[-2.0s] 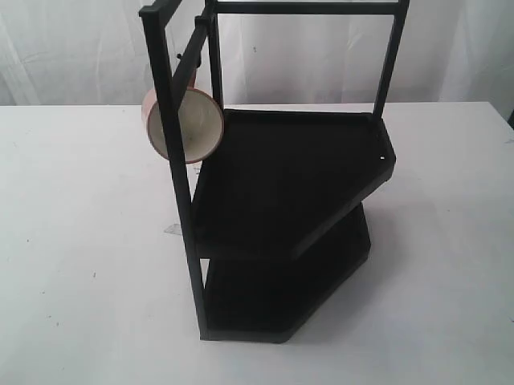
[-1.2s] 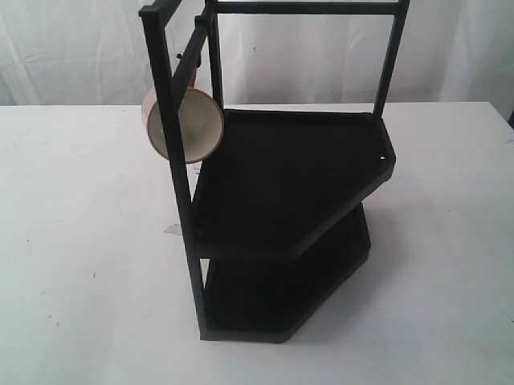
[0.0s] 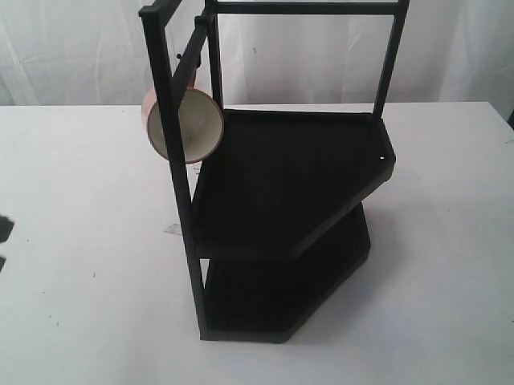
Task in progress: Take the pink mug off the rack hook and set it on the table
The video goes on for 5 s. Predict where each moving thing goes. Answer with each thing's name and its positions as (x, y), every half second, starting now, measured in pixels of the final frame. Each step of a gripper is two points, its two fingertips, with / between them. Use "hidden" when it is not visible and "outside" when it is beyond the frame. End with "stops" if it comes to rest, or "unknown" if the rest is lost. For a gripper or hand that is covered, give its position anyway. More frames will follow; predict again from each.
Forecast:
robot's left gripper: outside (72, 167)/(75, 168) (130, 145)/(133, 147) (150, 95)/(156, 101) (91, 57)/(150, 87) (98, 58)/(154, 101) (122, 91)/(177, 135) (121, 92)/(179, 128) (122, 95)/(174, 125) (155, 100)/(185, 118) (143, 99)/(160, 107)

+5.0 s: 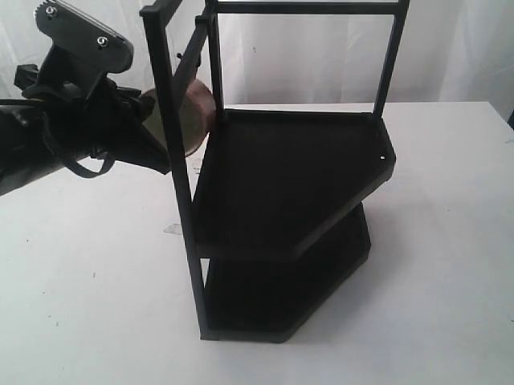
pink mug: (177, 115) (174, 103) (113, 55) (97, 41) (96, 67) (101, 97) (106, 132) (113, 185) (130, 188) (141, 205) (147, 221)
robot's left gripper: (143, 99)/(160, 107) (133, 80)/(143, 84) (47, 18)/(60, 26) (32, 23)/(44, 28) (4, 89)/(13, 84) (58, 74)/(66, 74) (54, 113)/(63, 115) (73, 173)/(81, 176) (100, 172)/(108, 175) (113, 191)/(121, 193) (121, 206)/(128, 209)

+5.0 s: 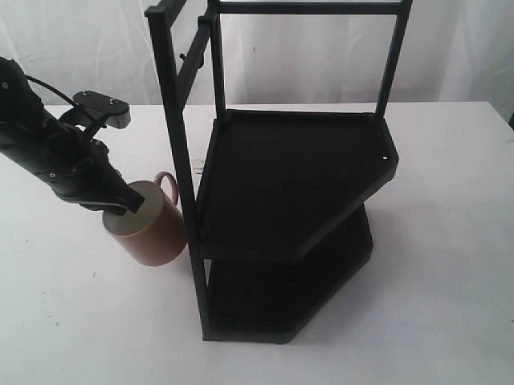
robot's left gripper: (121, 206)/(128, 209) (124, 211)/(131, 213) (125, 216)/(132, 219) (117, 210)/(145, 221) (116, 141)/(147, 149) outside outside outside outside outside outside

